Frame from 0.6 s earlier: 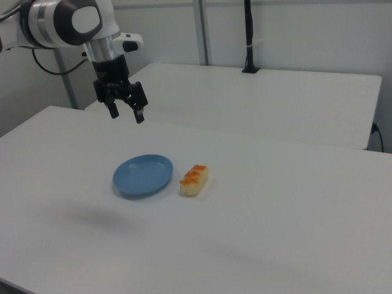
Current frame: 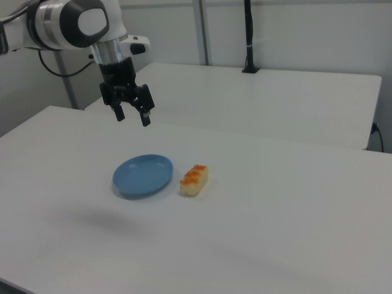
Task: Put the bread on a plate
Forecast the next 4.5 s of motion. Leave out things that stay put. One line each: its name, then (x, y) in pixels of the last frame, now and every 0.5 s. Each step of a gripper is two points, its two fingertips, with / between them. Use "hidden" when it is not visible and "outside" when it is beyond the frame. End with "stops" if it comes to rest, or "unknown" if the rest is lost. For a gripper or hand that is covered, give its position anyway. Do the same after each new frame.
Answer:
bread with orange topping: (194, 180) (194, 180) (194, 180) (194, 180) (194, 180) (186, 175) (175, 168) (160, 165) (146, 169) (147, 171)
gripper: (147, 125)/(124, 120) (162, 126)/(137, 123) (186, 144)/(162, 138) (202, 172)/(179, 165) (209, 184)/(186, 178) (209, 185)/(194, 181) (202, 171)/(191, 168) (163, 168)/(152, 166) (156, 172)/(144, 170) (162, 167)/(139, 164)

